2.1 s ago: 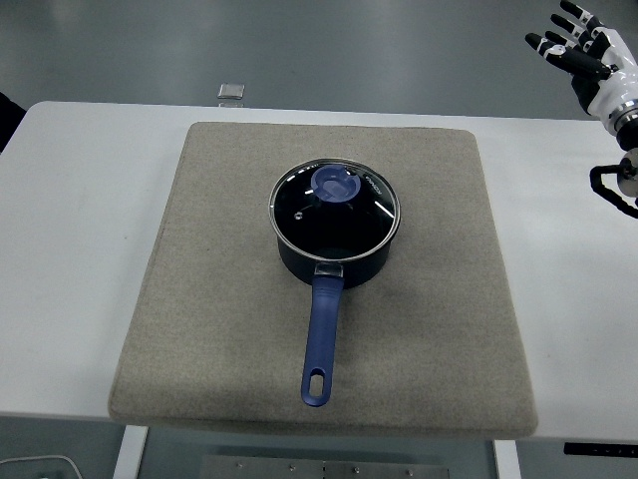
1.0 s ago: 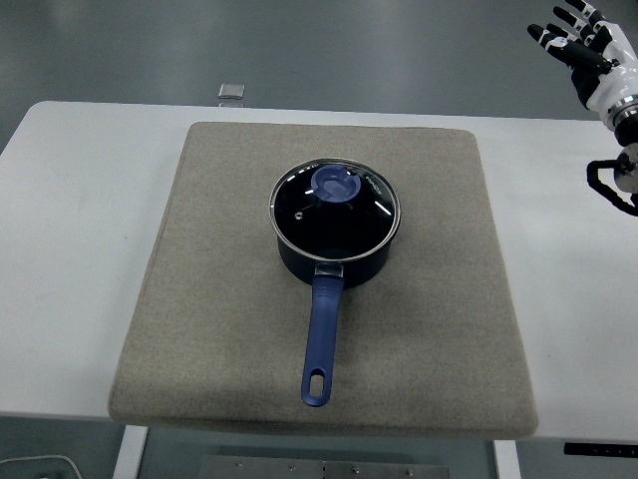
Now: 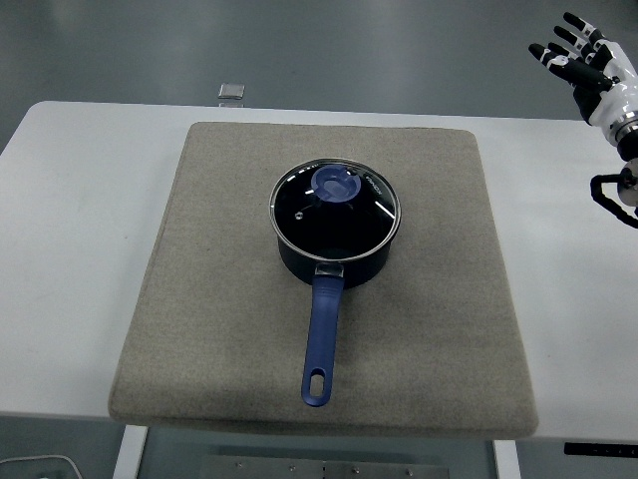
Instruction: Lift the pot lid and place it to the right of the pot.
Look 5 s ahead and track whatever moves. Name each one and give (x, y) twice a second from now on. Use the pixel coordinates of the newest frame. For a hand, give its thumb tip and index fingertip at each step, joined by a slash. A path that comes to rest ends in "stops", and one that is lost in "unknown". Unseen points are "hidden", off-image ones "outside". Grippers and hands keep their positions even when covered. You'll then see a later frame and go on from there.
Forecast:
white and black robot hand: (530, 47)/(565, 16) (513, 58)/(542, 18) (520, 63)/(543, 17) (518, 24)/(524, 0) (479, 57)/(459, 4) (440, 110)/(405, 31) (411, 160)/(358, 90) (395, 180)/(335, 114) (383, 183)/(319, 123) (373, 193)/(305, 141) (374, 199)/(303, 154)

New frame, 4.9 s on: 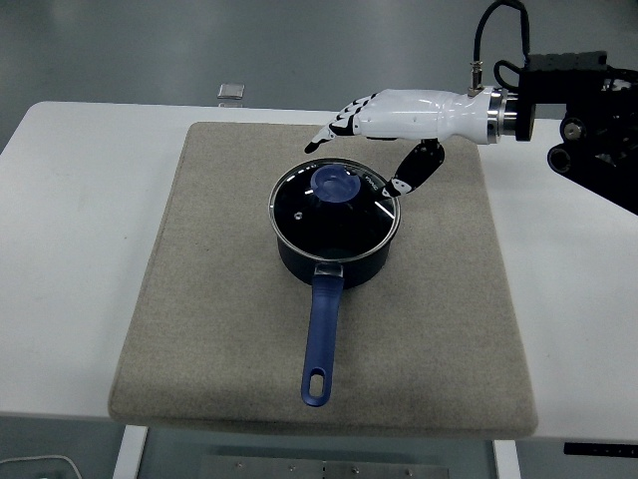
white and black robot hand: (375, 198)/(306, 151) (371, 205)/(295, 164) (369, 208)/(294, 168) (366, 208)/(292, 171) (367, 204)/(293, 167) (360, 210)/(287, 176) (358, 211)/(293, 180) (357, 211)/(298, 184) (355, 211)/(306, 193) (356, 211)/(310, 194) (356, 203)/(309, 187)

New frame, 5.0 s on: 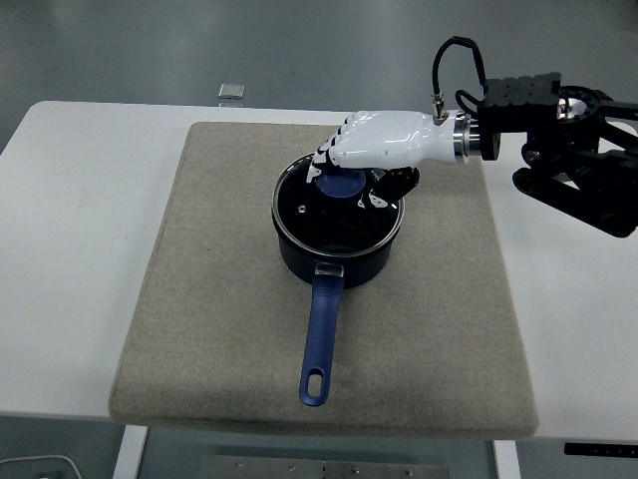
glass lid with blue knob: (338, 203) (337, 188) (361, 147) (413, 120) (446, 131) (461, 150) (480, 167) (499, 179) (480, 190) (470, 187) (458, 192)
white and black robot hand: (356, 203)/(309, 187) (354, 188)/(307, 171) (368, 148)/(332, 132) (415, 120)/(384, 103) (447, 132)/(417, 116) (462, 150)/(433, 134) (481, 166)/(453, 149) (500, 178)/(473, 160) (483, 189)/(457, 170) (473, 186)/(447, 167) (462, 191)/(437, 171)

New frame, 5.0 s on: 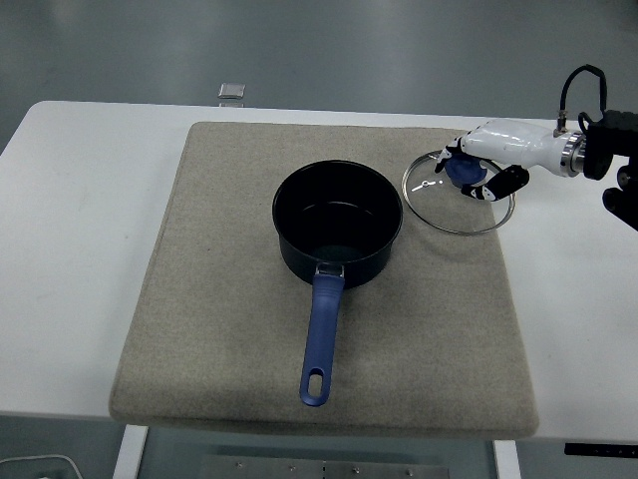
white and black robot hand: (463, 191)/(437, 171) (459, 194)/(434, 174) (459, 195)/(434, 175) (458, 189)/(431, 163) (465, 193)/(432, 153) (482, 177)/(441, 133) (467, 128)/(434, 72) (455, 33)/(451, 0) (488, 4)/(498, 0) (494, 27)/(506, 1) (488, 54)/(497, 5)

